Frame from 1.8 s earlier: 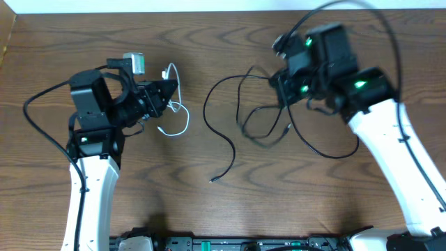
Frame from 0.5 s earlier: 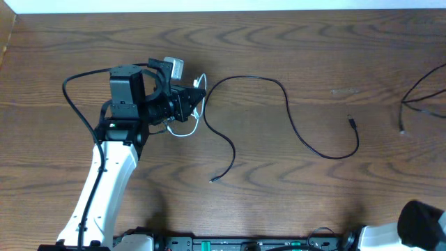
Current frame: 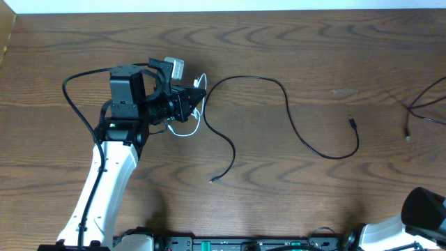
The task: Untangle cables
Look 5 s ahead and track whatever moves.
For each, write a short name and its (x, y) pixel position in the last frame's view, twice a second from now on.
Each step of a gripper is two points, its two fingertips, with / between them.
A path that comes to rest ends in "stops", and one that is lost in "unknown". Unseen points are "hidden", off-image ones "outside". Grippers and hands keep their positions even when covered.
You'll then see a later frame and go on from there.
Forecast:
white cable: (193, 111) (193, 112) (208, 113) stops
looped black cable: (422, 109) (441, 157) hidden hidden hidden hidden hidden hidden hidden hidden hidden
robot's left gripper: (204, 91)/(205, 91) (204, 92)/(205, 92) (223, 97)/(224, 98) stops

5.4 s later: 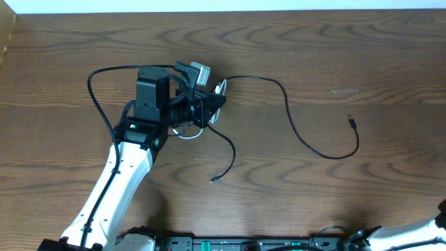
white cable: (211, 113) (213, 114) (214, 116) (220, 119) (259, 133) (253, 126) (254, 124) (252, 121) (261, 112) (266, 110) (269, 113)
robot's left gripper: (224, 97)/(225, 98) (227, 100)/(228, 100) (227, 103)/(228, 103) (238, 105)/(239, 106) (261, 112)/(261, 113) (259, 104)/(259, 105) (260, 100)/(260, 101) (260, 99)/(260, 100) (246, 88)/(248, 92) (241, 107)/(242, 110) (255, 110)/(256, 114)
robot's right gripper: outside outside (351, 65)/(387, 71) (306, 76)/(338, 69) (292, 97)/(314, 81) (288, 111)/(299, 86) (282, 113)/(291, 86) (268, 96)/(268, 96) (295, 89)/(295, 89) (301, 93)/(301, 93) (303, 96)/(303, 96)

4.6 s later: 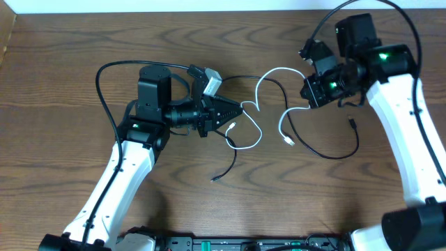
white cable: (266, 109) (270, 114) (273, 118) (274, 122) (275, 124) (276, 126) (278, 126) (278, 127) (279, 125) stops
robot's left gripper: (240, 106)/(242, 110) (263, 113)/(265, 117) (272, 114)/(273, 118) (269, 106)/(272, 109) (253, 96)/(257, 99) (265, 110)/(271, 117) (272, 120)/(274, 125) (276, 124)/(277, 130) (256, 107)/(257, 112) (265, 115)/(267, 121) (272, 123)/(274, 129)
robot's right gripper: (303, 94)/(303, 94) (302, 97)/(302, 97) (301, 102)/(301, 102) (302, 107)/(302, 107) (304, 108)/(304, 108) (304, 108)/(304, 108) (308, 107)/(308, 107) (310, 107)/(310, 107) (316, 105)/(316, 105) stops

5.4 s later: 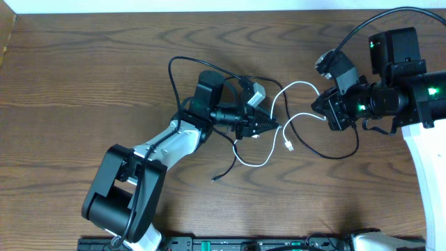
white cable: (279, 123) (281, 123) (275, 125) (270, 129) (266, 135) (265, 131) (268, 123) (282, 106) (323, 85) (362, 86) (339, 111)
long black cable: (281, 122) (281, 122) (281, 122) (281, 122) (281, 122) (281, 122) (281, 122) (282, 122) (287, 121) (291, 121) (291, 123)
robot's left gripper: (277, 120)/(278, 125) (276, 118)/(276, 119) (274, 115)/(274, 116) (275, 121)/(275, 122) (275, 124)/(275, 125) (275, 121)/(275, 122) (274, 117)/(275, 119) (265, 102)/(272, 111) (262, 110)/(269, 118) (258, 121)/(265, 129) (258, 121)/(264, 131)
robot's right gripper: (313, 107)/(313, 107) (316, 106)/(317, 106) (307, 113)/(341, 94) (295, 104)/(322, 82) (281, 93)/(299, 74) (274, 95)/(286, 79) (278, 86)/(278, 86) (307, 65)/(307, 65) (378, 36)/(378, 36) outside (371, 43)/(371, 43)

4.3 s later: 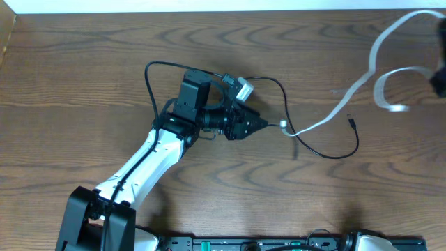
white cable: (369, 78) (347, 103) (324, 128) (273, 163) (263, 169) stops
robot's left gripper: (260, 116)/(267, 124) (258, 121)/(264, 131) (239, 108)/(246, 116) (212, 98)/(219, 104) (212, 101)/(219, 106) (212, 102)/(219, 107) (212, 104)/(219, 109) stops
robot's right gripper: outside (394, 39)/(394, 39) (343, 82)/(343, 82) (275, 145)/(275, 145) (342, 78)/(342, 78) (294, 99)/(316, 93) (277, 120)/(300, 112) (257, 163)/(278, 151) (246, 183)/(263, 162) (241, 182)/(258, 158) (243, 183)/(258, 163)

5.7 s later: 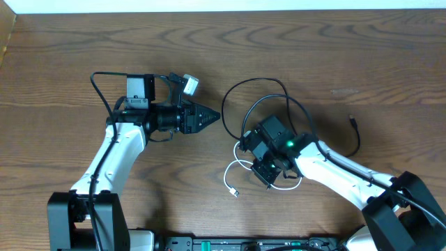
white cable: (263, 169) (289, 134) (316, 98) (318, 91) (318, 91) (319, 91) (320, 85) (308, 95) (301, 111) (272, 100) (273, 102)
long black cable: (288, 127) (288, 126) (288, 125) (288, 125) (288, 125) (288, 125) (289, 118) stops
robot's left gripper: (213, 111)/(219, 115) (213, 111)/(219, 115) (213, 111)/(220, 116) (248, 130)/(253, 141) (261, 146)/(266, 155) (260, 146)/(270, 153) (265, 126)/(276, 132) (229, 78)/(241, 78) (228, 100)/(240, 101) (228, 109)/(238, 110) (226, 100)/(237, 102)
robot's right gripper: (256, 170)/(256, 170) (297, 74)/(297, 74) (352, 57)/(352, 57) (344, 59)/(344, 59) (344, 59)/(344, 59) (345, 59)/(345, 59) (344, 59)/(344, 59) (322, 71)/(322, 71) (317, 76)/(317, 76) (277, 77)/(300, 71) (288, 88)/(318, 80)

